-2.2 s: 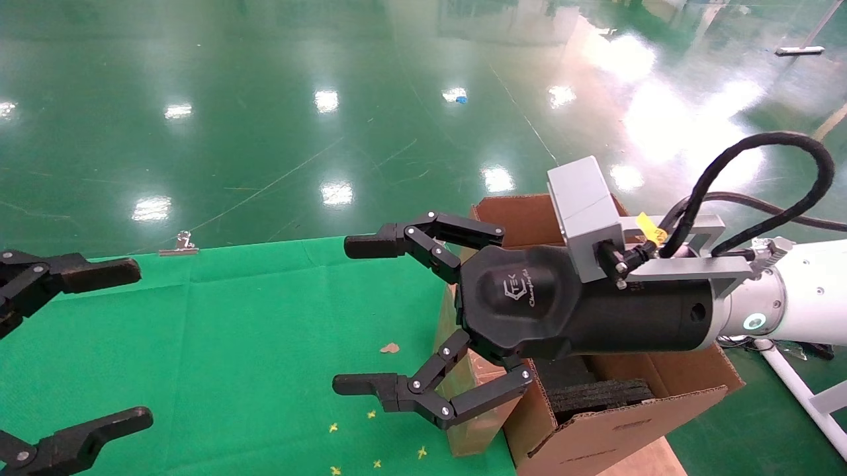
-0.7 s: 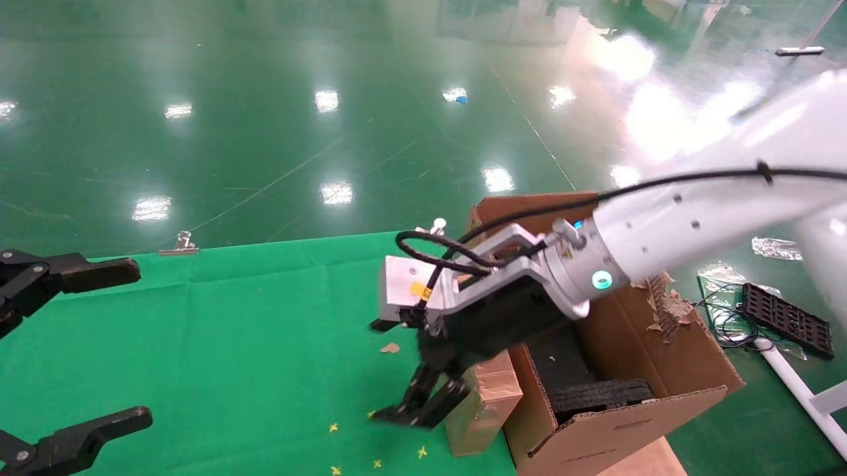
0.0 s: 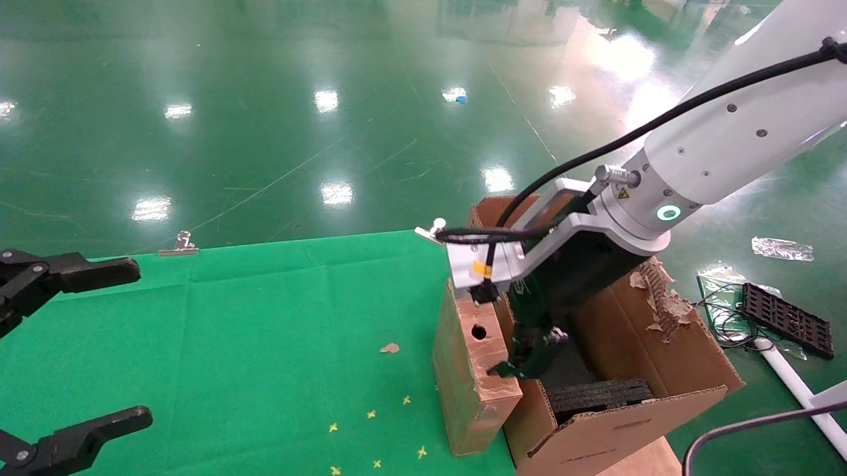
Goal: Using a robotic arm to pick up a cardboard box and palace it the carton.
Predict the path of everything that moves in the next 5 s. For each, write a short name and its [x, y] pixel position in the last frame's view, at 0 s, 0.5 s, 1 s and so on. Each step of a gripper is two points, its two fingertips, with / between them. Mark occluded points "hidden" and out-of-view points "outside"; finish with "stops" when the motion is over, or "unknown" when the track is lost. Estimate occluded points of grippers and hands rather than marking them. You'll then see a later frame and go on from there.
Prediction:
small taped cardboard box: [475, 365] [475, 365] [475, 365] [475, 365] [475, 365] [476, 365] [490, 358] [547, 308] [604, 257] [638, 244] [639, 285]
robot's left gripper: [66, 467]/[57, 329] [66, 467]/[57, 329] [66, 467]/[57, 329] [66, 467]/[57, 329] [66, 467]/[57, 329] [69, 464]/[59, 331] [83, 440]/[74, 343] [94, 405]/[90, 366] [95, 389]/[94, 380] [95, 393]/[93, 376] [91, 418]/[85, 357]
robot's right gripper: [482, 377]/[466, 312] [495, 389]/[484, 325] [482, 357]/[508, 314] [464, 371]/[502, 343] [457, 367]/[497, 342] [460, 371]/[494, 349] [466, 370]/[486, 357] [476, 215]/[485, 210] [604, 183]/[613, 180] [641, 265]/[650, 263] [656, 303]/[665, 301]

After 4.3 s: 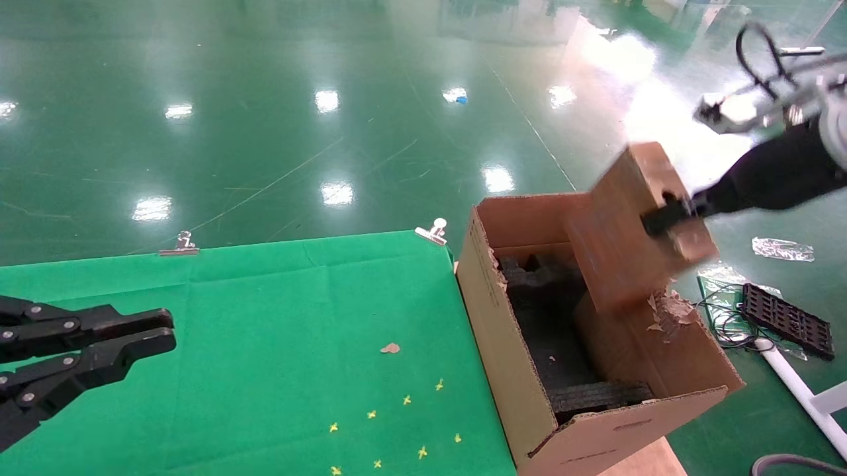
small taped cardboard box: [638, 227] [638, 268] [639, 309] [618, 323] [613, 331] [618, 329] [601, 346] [592, 354] stops
robot's left gripper: [95, 389]/[94, 380] [94, 405]/[90, 366] [83, 439]/[74, 343] [69, 463]/[59, 331] stops
robot's right gripper: [633, 237]/[641, 235] [653, 294]/[662, 292] [649, 314]/[657, 312] [619, 334]/[626, 333] [609, 349]/[617, 347] [618, 338]/[628, 335] [610, 288]/[633, 283] [609, 201]/[644, 191] [541, 209]/[572, 192] [451, 242]/[475, 214] [389, 278]/[408, 231]

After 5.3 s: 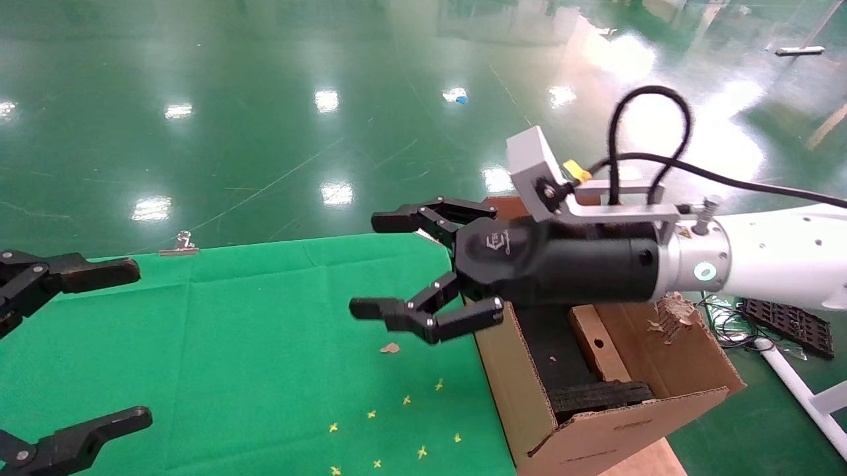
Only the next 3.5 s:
robot's right gripper: [366, 311]/[379, 244] [353, 389]/[356, 280] [353, 394]/[355, 282] [353, 389]/[356, 280] stops

